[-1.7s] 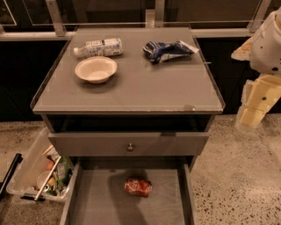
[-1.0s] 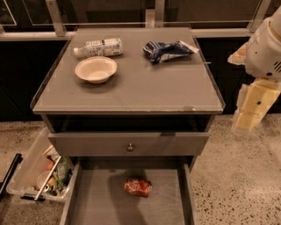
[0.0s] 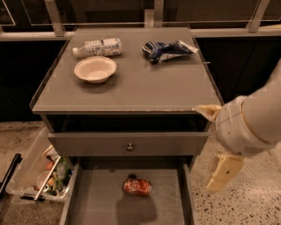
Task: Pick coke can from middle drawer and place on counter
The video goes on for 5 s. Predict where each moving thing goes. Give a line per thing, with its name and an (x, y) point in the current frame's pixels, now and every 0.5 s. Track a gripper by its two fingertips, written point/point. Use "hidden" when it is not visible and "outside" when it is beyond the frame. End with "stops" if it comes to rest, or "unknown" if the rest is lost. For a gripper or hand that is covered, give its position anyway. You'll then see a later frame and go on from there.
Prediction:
robot gripper with yellow fingers: (194, 108)/(209, 192) (189, 116)/(195, 195) (182, 124)/(185, 199) (174, 132)/(177, 203) (167, 141)/(169, 207) (161, 149)/(164, 211) (156, 157)/(158, 215) (152, 163)/(154, 217) (150, 161)/(152, 213) (148, 159)/(150, 207) (146, 160)/(149, 207)

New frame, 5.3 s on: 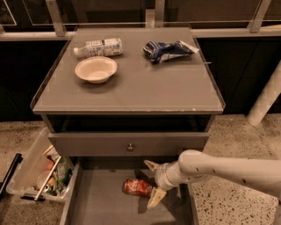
red coke can: (138, 187) (138, 187) (138, 187) (138, 187) (138, 187) (136, 189) (136, 189) (137, 189) (140, 187) (148, 182) (153, 174)
robot gripper with yellow fingers: (144, 161)/(149, 207) (144, 162)/(149, 208) (144, 167)/(146, 211) (143, 171)/(142, 212) (142, 175)/(139, 210) (140, 182)/(137, 203) (140, 182)/(137, 201) (141, 181)/(138, 200) (144, 179)/(142, 200) (152, 173)/(151, 195) (157, 165)/(157, 188)

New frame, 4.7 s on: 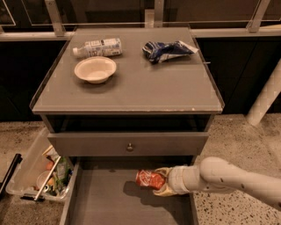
red coke can: (151, 180) (155, 172) (159, 164) (159, 164) (160, 165) (164, 150) (169, 127) (166, 107) (162, 93) (158, 77) (157, 68)
robot gripper with yellow fingers: (155, 171)/(154, 193) (158, 162)/(159, 186) (161, 153)/(165, 179) (160, 153)/(165, 179) (161, 154)/(167, 181) (163, 138)/(172, 165) (168, 112)/(176, 142) (166, 93)/(174, 123) (162, 80)/(170, 108) (160, 65)/(167, 91) (161, 57)/(162, 81)

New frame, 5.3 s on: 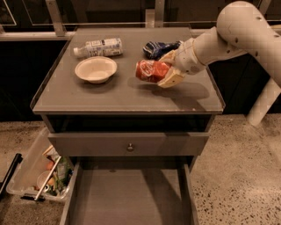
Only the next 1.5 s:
robot gripper with yellow fingers: (159, 61)/(158, 85) (157, 63)/(156, 87) (156, 64)/(156, 88) (155, 65)/(155, 90)

